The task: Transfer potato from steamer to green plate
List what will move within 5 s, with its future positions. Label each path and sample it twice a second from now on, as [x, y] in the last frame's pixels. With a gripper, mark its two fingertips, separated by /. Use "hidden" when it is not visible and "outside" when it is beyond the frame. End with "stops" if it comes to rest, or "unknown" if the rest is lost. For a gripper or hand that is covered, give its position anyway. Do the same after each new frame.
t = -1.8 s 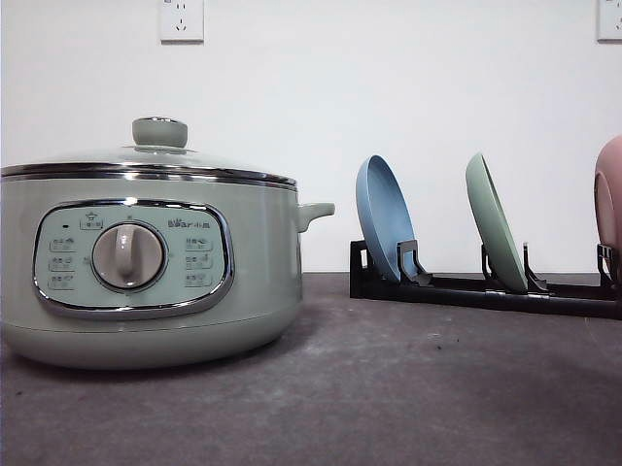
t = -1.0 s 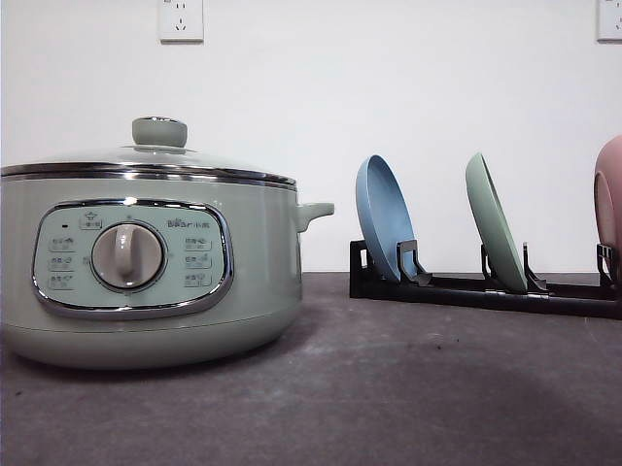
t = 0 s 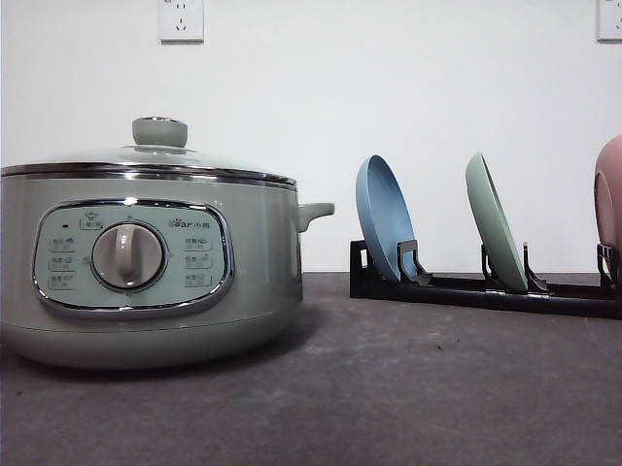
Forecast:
green plate: [497, 223] [497, 223] [497, 223] [497, 223] [497, 223] [497, 223] [497, 223] [497, 223] [500, 190] [508, 127] [515, 65]
robot's right gripper: outside outside outside outside outside/[536, 16] [463, 99]/[500, 114] [461, 154]/[487, 164] [467, 160]/[480, 165] [474, 164]/[474, 165] [466, 147]/[466, 147] [467, 15]/[468, 15]

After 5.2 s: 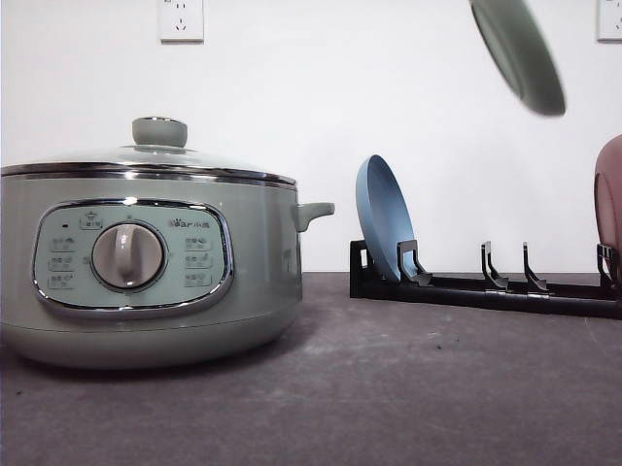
green plate: [517, 44] [532, 53] [509, 144] [503, 282] [494, 352] [483, 372] stops
robot's left gripper: outside outside outside outside outside outside outside outside outside outside [149, 77]/[197, 50]
robot's right gripper: outside outside [449, 89]/[450, 90] [451, 269]/[451, 269] [438, 386]/[438, 386] [389, 424]/[417, 393] [339, 266]/[374, 258] outside outside outside outside

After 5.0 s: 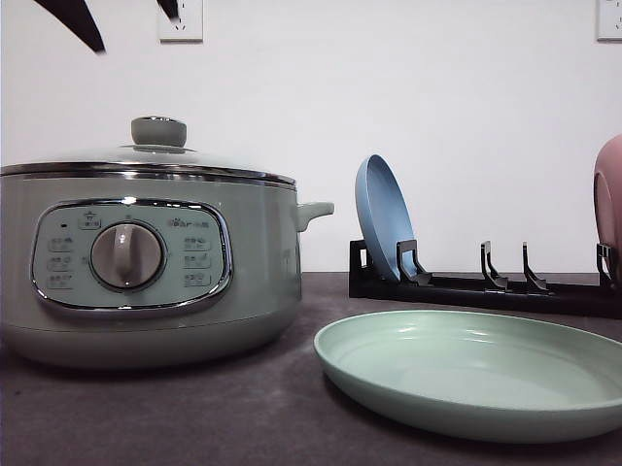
glass steamer lid: [149, 159] [149, 159] [149, 159] [149, 159] [149, 159] [115, 121] [57, 75] [0, 29] stops
robot's left gripper: [149, 77]/[197, 50] [175, 160]/[223, 146] [182, 175]/[223, 165] [191, 172]/[208, 168] [199, 168]/[199, 168] [169, 124]/[169, 124] [68, 50]/[68, 50] [8, 25]/[8, 25] stops
robot's right gripper: outside outside outside outside outside outside outside outside outside/[260, 28] [172, 130]/[212, 140] [150, 195]/[177, 187]

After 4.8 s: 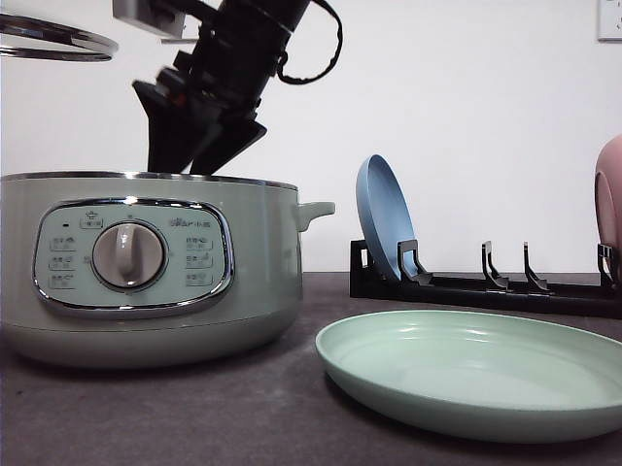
glass steamer lid: [0, 29] [0, 29] [0, 29] [0, 29] [0, 29] [0, 29] [0, 29] [3, 27] [9, 24] [21, 19] [26, 17]
orange-brown potato: hidden hidden hidden hidden hidden hidden [203, 122] [341, 1] [420, 8] [444, 162] [467, 289]
robot's left gripper: [8, 24]/[8, 24] [8, 24]/[8, 24] [8, 24]/[8, 24] [8, 24]/[8, 24] [8, 24]/[8, 24] [8, 24]/[8, 24] [8, 24]/[8, 24] [15, 23]/[15, 23] [35, 19]/[35, 19] [59, 13]/[59, 13] [62, 12]/[62, 12]
robot's right gripper: [149, 182]/[181, 179] [140, 193]/[166, 182] [126, 204]/[154, 190] [121, 232]/[147, 217] [142, 259]/[165, 247] [155, 252]/[158, 251] [171, 127]/[173, 127] outside outside [431, 141]/[432, 142] [466, 297]/[466, 297]

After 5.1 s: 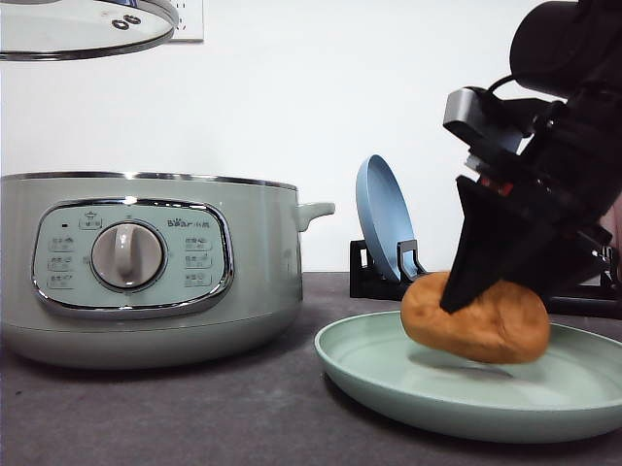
glass steamer lid: [27, 16] [36, 13] [59, 20] [115, 62] [140, 106] [146, 128] [152, 147] [149, 152] [149, 157] stops
orange-brown potato: [474, 318] [483, 332] [475, 339] stops
robot's left gripper: [62, 12]/[62, 12] [76, 7]/[76, 7] [90, 3]/[90, 3] [161, 54]/[161, 54] [186, 121]/[186, 121] [202, 134]/[202, 134] [203, 145]/[203, 145] [204, 158]/[204, 158] [204, 162]/[204, 162] [207, 169]/[209, 168] [189, 172]/[231, 163]
robot's right gripper: [466, 308]/[467, 308] [451, 316]/[499, 333] [426, 211]/[480, 236] outside/[477, 31] outside outside outside stops

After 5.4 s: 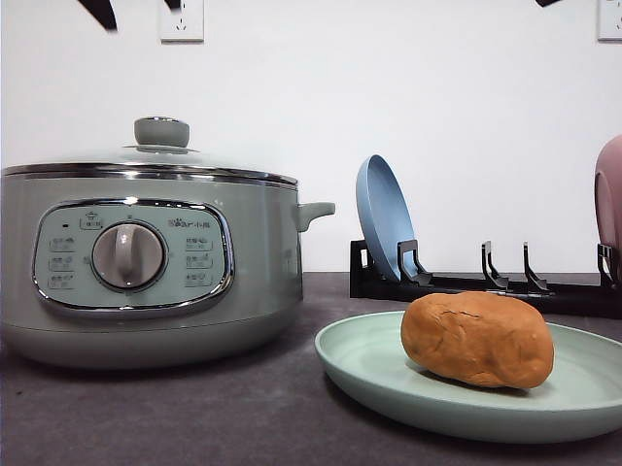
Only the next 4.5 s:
robot's left gripper: [162, 66]/[204, 49] outside outside outside outside outside outside outside outside outside
robot's right gripper: outside outside/[548, 8] outside outside stops

